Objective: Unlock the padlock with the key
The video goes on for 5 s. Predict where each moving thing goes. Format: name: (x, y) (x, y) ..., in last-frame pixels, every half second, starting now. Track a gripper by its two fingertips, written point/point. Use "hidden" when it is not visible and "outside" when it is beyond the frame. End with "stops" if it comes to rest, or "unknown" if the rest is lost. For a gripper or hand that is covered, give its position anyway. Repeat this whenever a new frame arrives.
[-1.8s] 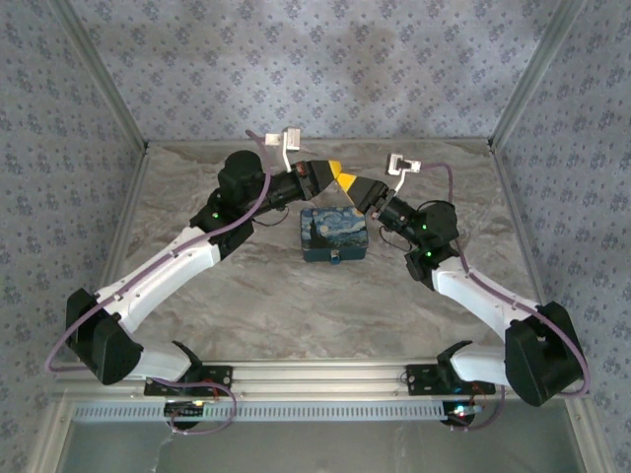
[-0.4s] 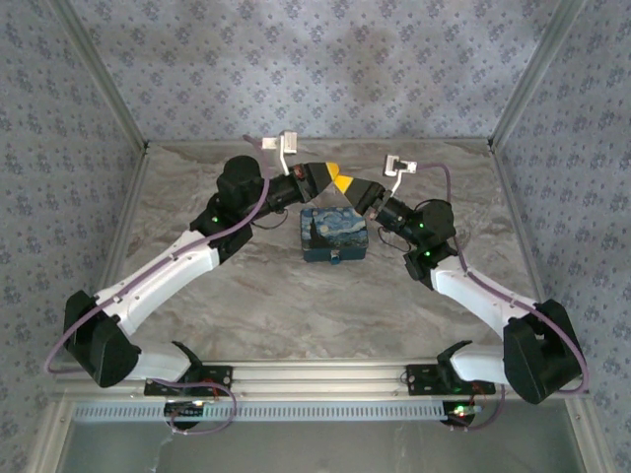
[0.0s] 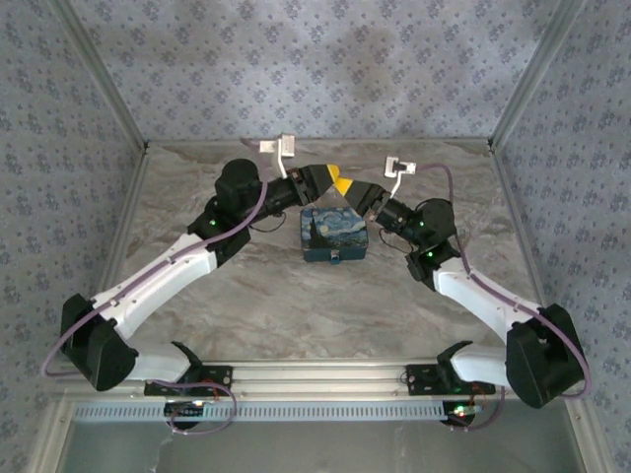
blue Starry Night tin box: (334, 234) (334, 234) (334, 234) (332, 232) (330, 226) (330, 226) (336, 226) (341, 227) (345, 228) (348, 230) (351, 231)
small blue padlock: (335, 258) (335, 258) (335, 258) (332, 256) (324, 250) (324, 248) hidden hidden hidden hidden (342, 254)
small silver key: (332, 178) (359, 183) hidden hidden hidden hidden hidden hidden hidden hidden hidden
robot's left gripper: (331, 171)/(337, 169) (296, 200)/(310, 197) (310, 266)/(328, 261) (310, 249)/(329, 242) (302, 243)/(327, 235) (299, 255)/(326, 257) (310, 254)/(336, 265) (322, 249)/(343, 262) (340, 258)/(354, 271) (336, 253)/(354, 266) (335, 251)/(355, 266)
robot's right gripper: (337, 181)/(337, 181) (365, 187)/(365, 187) (381, 207)/(382, 207) (384, 211)/(385, 211) (375, 190)/(376, 190) (362, 183)/(363, 183) (349, 187)/(349, 187) (342, 192)/(343, 192) (337, 192)/(337, 192) (347, 190)/(347, 190) (382, 204)/(382, 204)

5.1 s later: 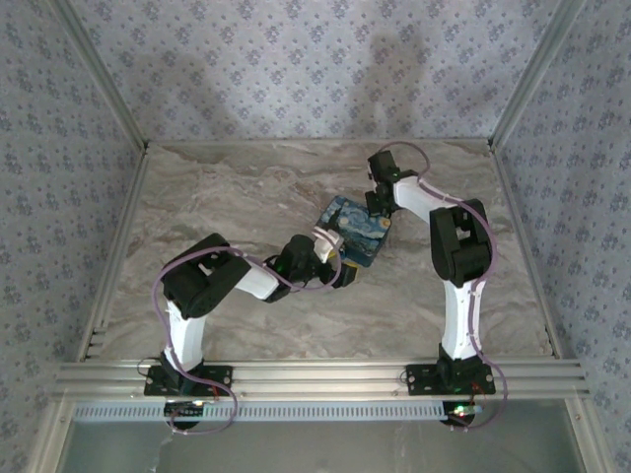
blue Starry Night tin box: (352, 232) (362, 236) (369, 239) (368, 241) (365, 241) (361, 235) (355, 229) (345, 227) (337, 222) (331, 216) (331, 216)
small blue padlock: (342, 254) (350, 259) (355, 262) (353, 263) (351, 262) (353, 257) (352, 253) hidden hidden hidden (335, 238)
robot's left gripper: (337, 252)/(357, 267) (348, 260)/(360, 271) (353, 263)/(361, 272) (342, 259)/(355, 272) (340, 259)/(355, 274) (349, 260)/(362, 277) (343, 258)/(358, 272) (334, 254)/(356, 272) (330, 248)/(354, 265) (336, 246)/(358, 262) (325, 249)/(348, 262)
robot's right gripper: (381, 207)/(382, 207) (372, 203)/(373, 203) (371, 203)/(372, 203) (387, 202)/(388, 201) (418, 235)/(419, 235) (405, 238)/(405, 239) (400, 236)/(401, 236) (386, 237)/(387, 237) (375, 240)/(375, 240) (367, 240)/(368, 240) (369, 239)/(370, 238)

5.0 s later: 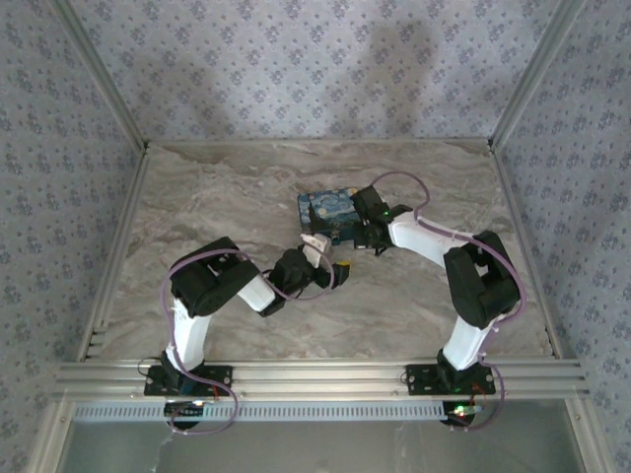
small blue padlock: (335, 238) (335, 238) (333, 239) (323, 246) stops
robot's right gripper: (369, 238)/(370, 238) (375, 175)/(376, 175) (352, 183)/(353, 183) (358, 197)/(359, 197) (356, 195)/(356, 195) (350, 195)/(351, 195) stops

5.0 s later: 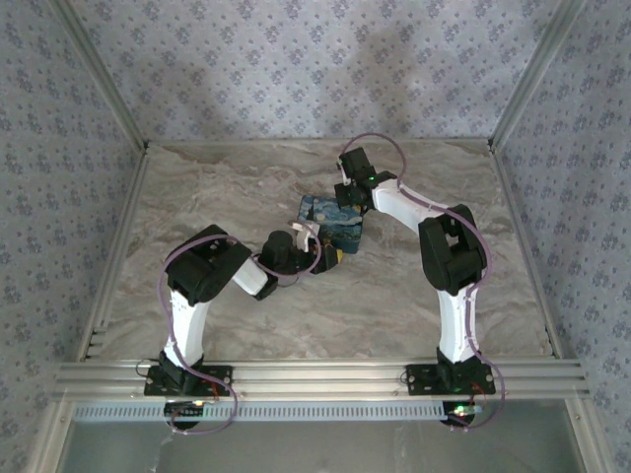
blue Starry Night tin box: (328, 224) (330, 223) (330, 222) (330, 222) (329, 222) (328, 221) (327, 221) (328, 222) (332, 224) (341, 222) (343, 217)
small blue padlock: (327, 245) (329, 244) (329, 244) (327, 244) (326, 243) (325, 242) (324, 243) (324, 245) (327, 248) (339, 244) (343, 237)
robot's left gripper: (332, 251)/(340, 252) (335, 249)/(346, 251) (332, 250)/(341, 252) (331, 249)/(341, 251) (332, 247)/(343, 249) (328, 246)/(335, 247) (325, 248)/(328, 248) (325, 249)/(326, 249) (325, 251)/(326, 250) (339, 248)/(340, 247) (343, 238)/(344, 237)
robot's right gripper: (347, 195)/(347, 195) (347, 194)/(347, 194) (349, 197)/(350, 197) (379, 208)/(380, 208) (371, 213)/(372, 213) (370, 212)/(371, 212) (368, 212)/(369, 212) (372, 216)/(372, 216) (379, 229)/(380, 229) (375, 242)/(375, 242) (375, 236)/(375, 236)

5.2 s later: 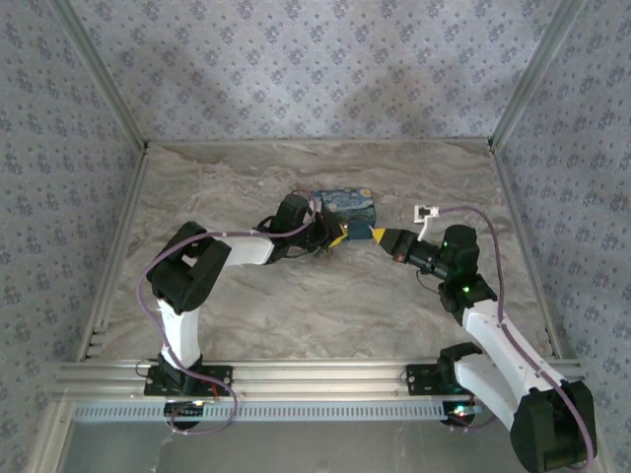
blue Starry Night tin box: (344, 215) (346, 212) (346, 211) (346, 210) (346, 210) (345, 210) (346, 210) (345, 209) (343, 208) (339, 206) (336, 204)
small blue padlock: (344, 235) (346, 229) (347, 227) (347, 226) (347, 225) (346, 225) (346, 225) (346, 224) (345, 223) (342, 222) (340, 221)
small silver key: (372, 229) (372, 235) (367, 241) (358, 244) (355, 242) (354, 239) (352, 236) (351, 234) (350, 232) (347, 229) (345, 227)
robot's right gripper: (376, 232)/(376, 232) (375, 238)/(376, 238) (370, 245)/(371, 245) (358, 246)/(358, 247) (358, 242)/(358, 242) (355, 241)/(355, 241) (355, 238)/(355, 239) (356, 236)/(356, 237) (353, 235)/(353, 236) (349, 232)/(349, 233) (347, 227)/(347, 228)

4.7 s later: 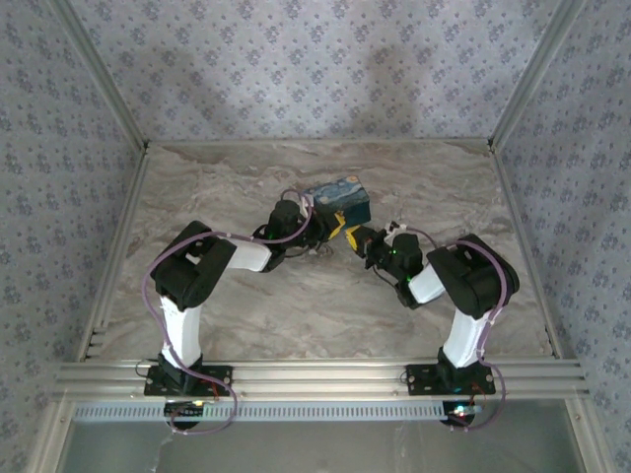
blue Starry Night tin box: (337, 205) (335, 203) (336, 205) (340, 210) (344, 216) (343, 217) (342, 218) (342, 220) (341, 221) (340, 223) (341, 229)
small blue padlock: (340, 222) (339, 220) (339, 221) (341, 228) (343, 234) (343, 236) (342, 237) (342, 239) (341, 243) (340, 246) (340, 258)
small silver key: (346, 229) (344, 226) (344, 228) (351, 235) (362, 242) hidden hidden hidden hidden hidden (341, 270)
robot's left gripper: (343, 225)/(344, 224) (342, 223)/(343, 222) (342, 224)/(342, 223) (344, 231)/(345, 230) (345, 236)/(346, 235) (345, 237)/(345, 236) (345, 238)/(345, 237) (345, 237)/(345, 237) (344, 237)/(344, 236) (342, 241)/(342, 240) (336, 257)/(341, 253)
robot's right gripper: (349, 229)/(349, 230) (347, 227)/(347, 228) (346, 228)/(346, 229) (353, 235)/(354, 243) (364, 243)/(372, 248) (351, 254)/(363, 252) (343, 249)/(355, 245) (340, 247)/(352, 243) (346, 247)/(346, 246) (342, 253)/(349, 250) (350, 261)/(361, 259)

